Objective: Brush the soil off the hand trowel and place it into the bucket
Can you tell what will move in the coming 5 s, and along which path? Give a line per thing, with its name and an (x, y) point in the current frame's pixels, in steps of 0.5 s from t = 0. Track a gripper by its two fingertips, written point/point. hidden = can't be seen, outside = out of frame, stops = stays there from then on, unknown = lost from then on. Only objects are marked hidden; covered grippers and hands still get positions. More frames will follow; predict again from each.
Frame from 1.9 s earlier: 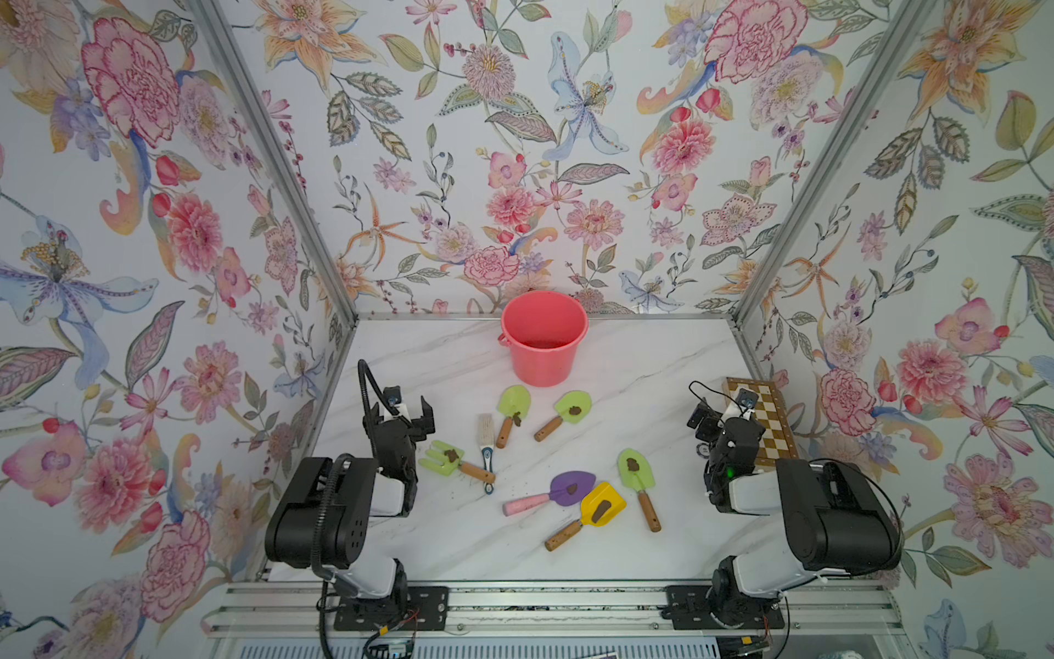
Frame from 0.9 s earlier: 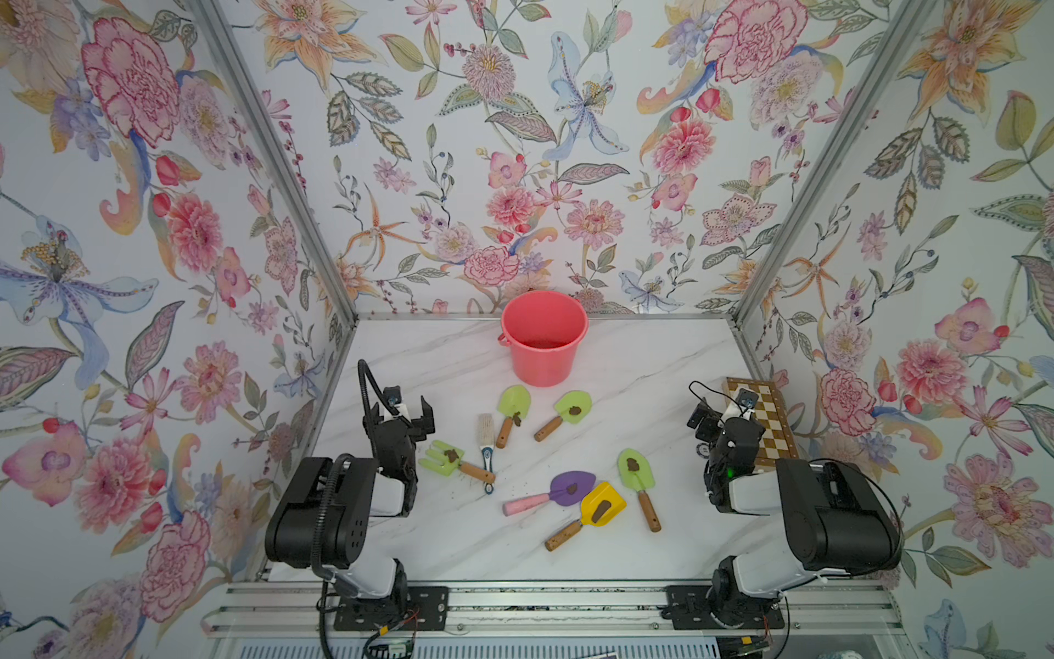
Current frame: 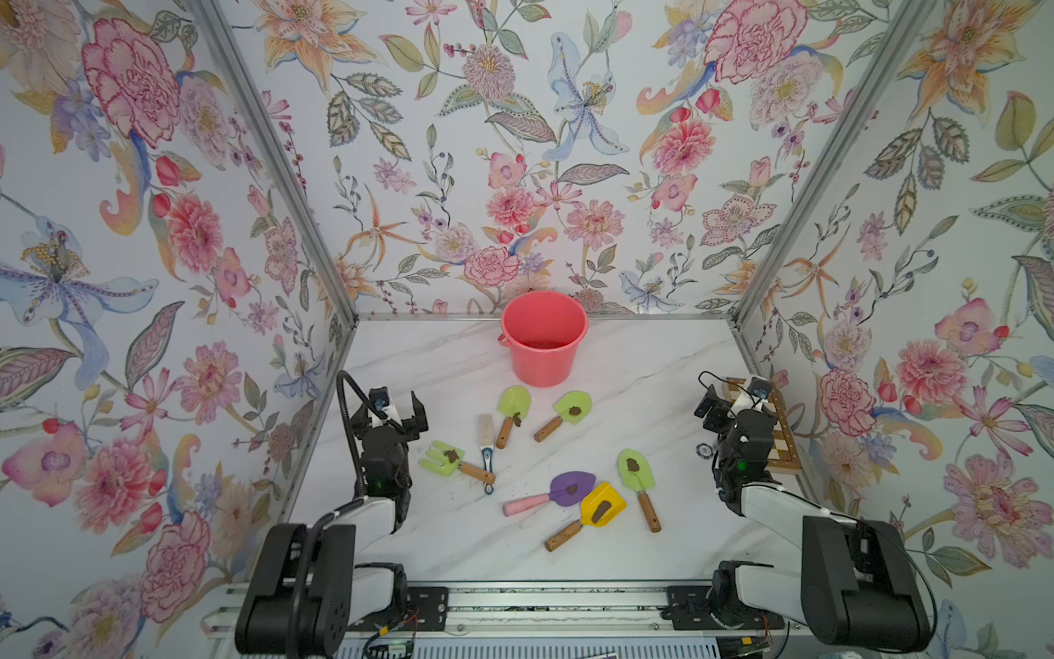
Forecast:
white brush with blue handle: (486, 448) (486, 448) (486, 448) (486, 448) (486, 448) (486, 448) (486, 448) (486, 448) (493, 416) (500, 385) (513, 356)
left gripper: (364, 400)/(413, 392) (415, 369)/(456, 349) (478, 366)/(504, 359) (507, 389)/(534, 386) (519, 407)/(545, 409) (473, 427)/(499, 427) (474, 428)/(499, 428) (478, 428)/(494, 428) (488, 388)/(498, 392) (498, 349)/(502, 355) (513, 314)/(513, 322)
right gripper: (711, 386)/(761, 400) (651, 344)/(682, 361) (634, 353)/(664, 361) (646, 412)/(664, 397) (636, 458)/(646, 437) (585, 417)/(595, 392) (575, 412)/(585, 383) (573, 410)/(583, 381) (565, 386)/(580, 364) (557, 361)/(578, 348) (555, 345)/(576, 338)

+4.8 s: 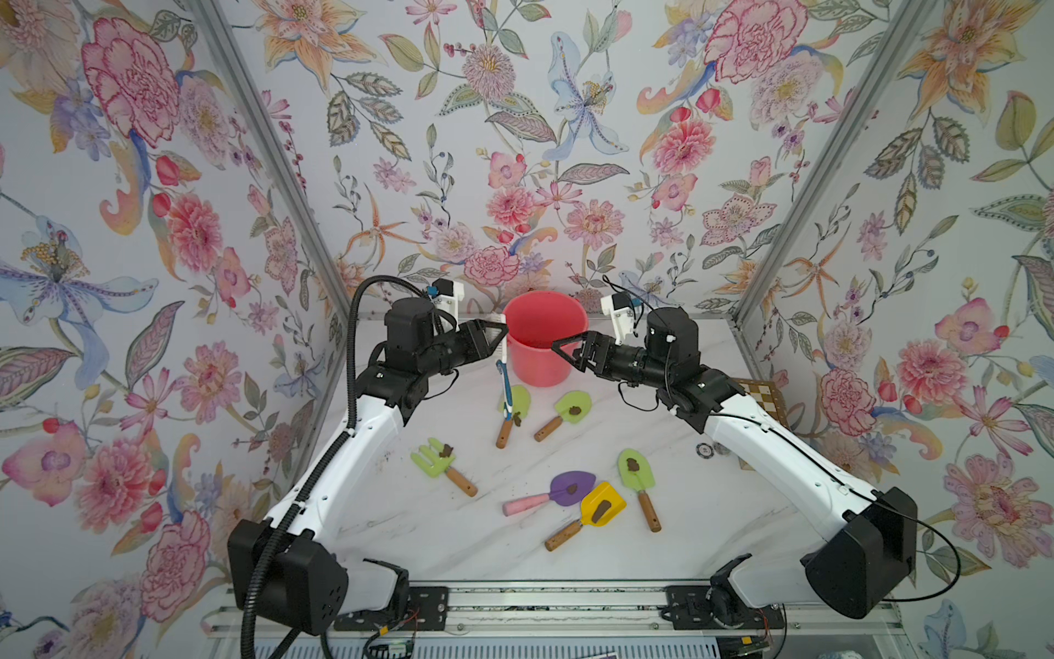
white brush with blue handle: (504, 366) (528, 345) (547, 333) (554, 324) (556, 320) (563, 322) (583, 370) (601, 412) (602, 407) (600, 404) (581, 406)
left gripper: (504, 325)/(504, 333) (528, 303)/(528, 311) (550, 293)/(550, 300) (557, 283)/(557, 290) (559, 279)/(559, 286) (525, 269)/(548, 277) (503, 346)/(531, 350) (495, 423)/(518, 424) (497, 428)/(516, 430) (500, 428)/(512, 430) (495, 417)/(505, 419)
right gripper: (552, 346)/(576, 338) (560, 342)/(578, 336) (563, 343)/(576, 338) (550, 354)/(561, 349) (551, 354)/(556, 349) (559, 358)/(562, 352) (582, 401)/(587, 395) (602, 438)/(608, 432) (602, 434)/(609, 427) (600, 432)/(607, 425) (586, 435)/(593, 429)

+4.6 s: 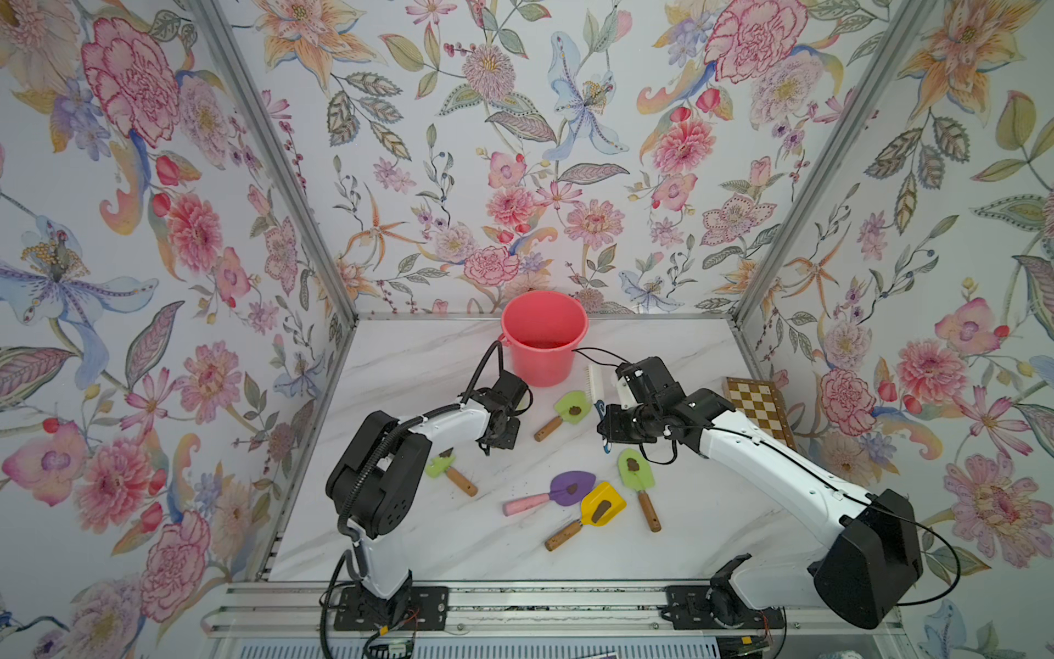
white brush with blue handle: (599, 404) (575, 407) (550, 437) (542, 438) (537, 433) (531, 429) (528, 422) (520, 420) (542, 410) (524, 414) (532, 410)
green trowel with wooden handle: (509, 410) (502, 395) (515, 419) hidden hidden hidden hidden (499, 427) (497, 425) (496, 422) (489, 418)
right gripper: (599, 432)/(606, 425) (581, 437)/(588, 430) (562, 467)/(569, 461) (553, 467)/(560, 460) (546, 462)/(552, 455) (538, 457)/(544, 450) (539, 451)/(545, 444) (537, 450)/(543, 443) (553, 438)/(560, 432) (534, 443)/(540, 437) (542, 437)/(548, 430)

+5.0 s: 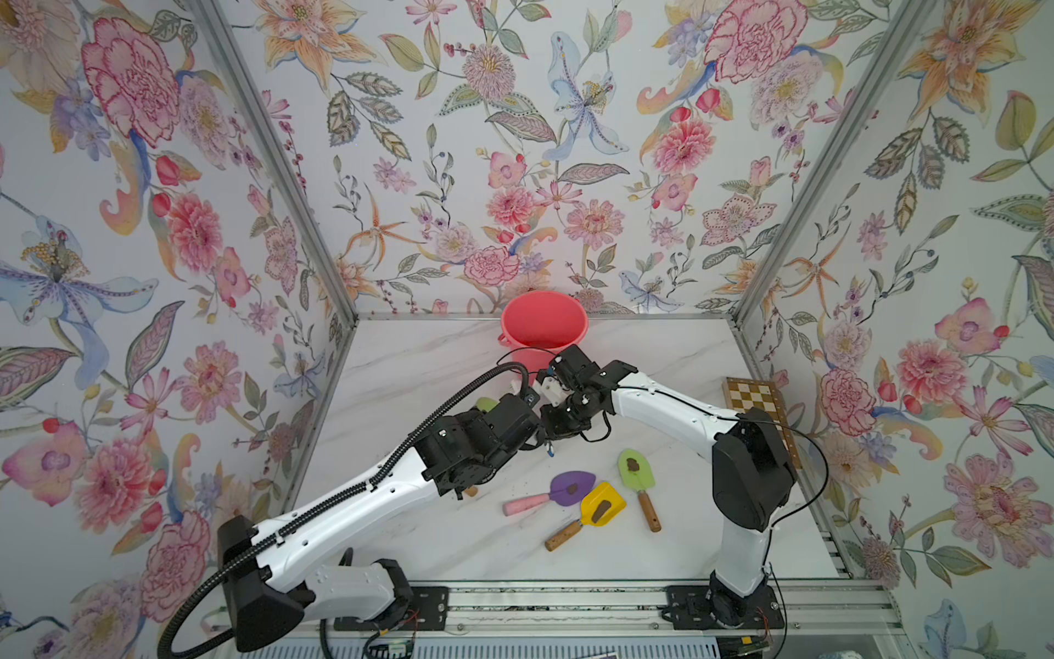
white brush with blue handle: (532, 410) (536, 401) (540, 392) (542, 401) (554, 393) (555, 378) (553, 376) (545, 365) (573, 356) (631, 344) (674, 342)
green trowel with wooden handle: (489, 418) (499, 415) (509, 412) (509, 397) (510, 380) (510, 369) (514, 364) (518, 360) (523, 343) (527, 316) (530, 309)
left gripper: (491, 432)/(501, 435) (492, 421)/(495, 430) (492, 410)/(489, 425) (494, 396)/(490, 412) (494, 380)/(491, 397) (496, 370)/(492, 386) (498, 366)/(495, 382) (503, 360)/(498, 377) (503, 346)/(499, 362) (512, 315)/(509, 329) (520, 303)/(517, 313)
right gripper: (542, 437)/(548, 430) (543, 431)/(550, 424) (543, 425)/(552, 418) (546, 433)/(554, 426) (557, 426)/(564, 419) (554, 412)/(562, 405) (551, 407)/(559, 400) (543, 400)/(552, 393) (569, 384)/(577, 378) (617, 375)/(625, 368) (652, 376)/(660, 370)

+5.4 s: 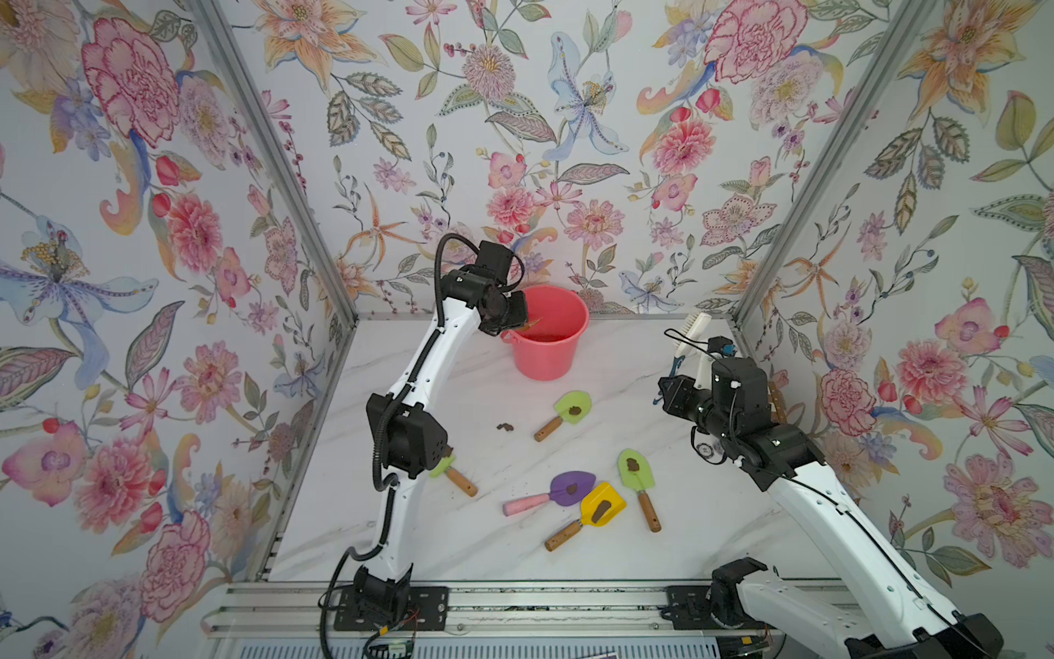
white brush with blue handle: (683, 354) (679, 354) (670, 352) (671, 364) (677, 388) (661, 390) (646, 388) (629, 397) (601, 419) (558, 440) (545, 439)
green trowel with wooden handle: (565, 414) (565, 414) (565, 414) (565, 414) (565, 414) (565, 414) (565, 414) (561, 413) (546, 413) (520, 420) (511, 425)
left gripper: (522, 318)/(517, 326) (547, 325)/(525, 329) (552, 387)/(556, 396) (557, 426)/(577, 438) (553, 427)/(574, 439) (540, 425)/(557, 438) (540, 426)/(552, 436) (538, 426)/(546, 434) (524, 425)/(532, 433) (502, 433)/(510, 440) (494, 440)/(502, 447)
right gripper: (660, 387)/(669, 381) (655, 387)/(664, 381) (649, 385)/(659, 379) (652, 397)/(661, 390) (658, 420)/(666, 414) (644, 422)/(652, 415) (631, 419)/(639, 412) (618, 426)/(626, 420) (597, 446)/(606, 439) (565, 467)/(573, 460) (550, 463)/(558, 457)

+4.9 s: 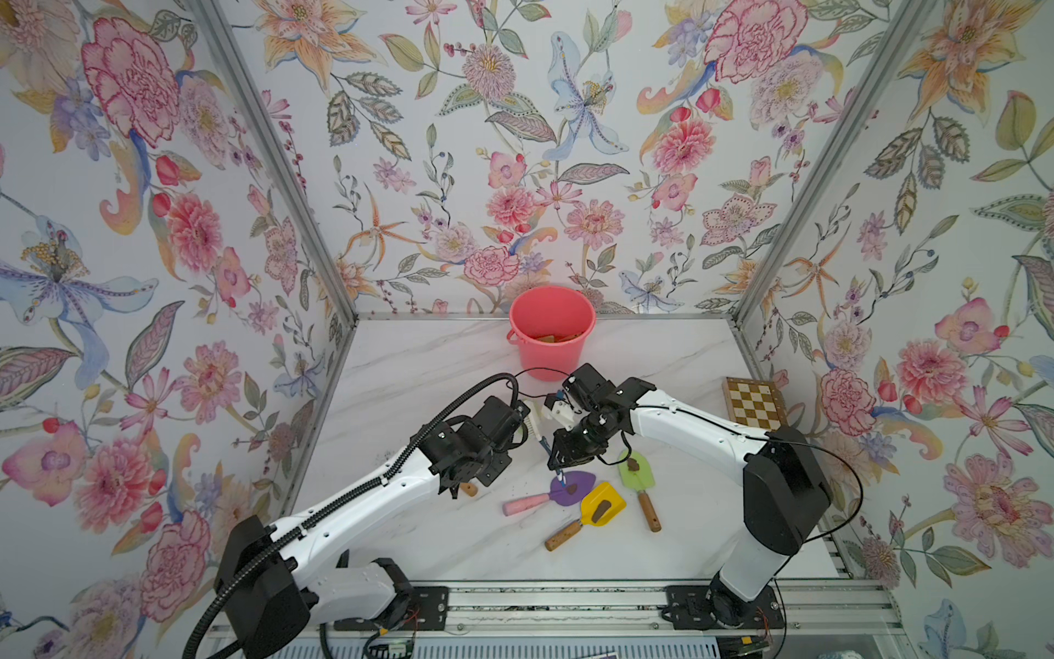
white brush with blue handle: (545, 440) (543, 435) (542, 424) (535, 420) (542, 416) (554, 404) (561, 398) (566, 396) (560, 410) (548, 409) (545, 405)
green trowel with wooden handle: (511, 425) hidden hidden hidden hidden hidden hidden (503, 413) (507, 415) (512, 397) (512, 389)
left gripper: (494, 440)/(502, 446) (495, 442)/(503, 449) (496, 442)/(504, 448) (497, 437)/(505, 444) (499, 432)/(508, 439) (498, 426)/(505, 433) (493, 420)/(499, 428) (491, 415)/(494, 425) (498, 414)/(494, 427) (501, 400)/(500, 413) (504, 392)/(502, 405)
right gripper: (552, 465)/(560, 458) (544, 460)/(552, 453) (544, 451)/(552, 444) (539, 444)/(547, 437) (544, 440)/(552, 433) (557, 430)/(565, 423) (563, 425)/(571, 418) (567, 424)/(575, 417) (559, 440)/(567, 433) (546, 438)/(554, 432) (542, 433)/(550, 427)

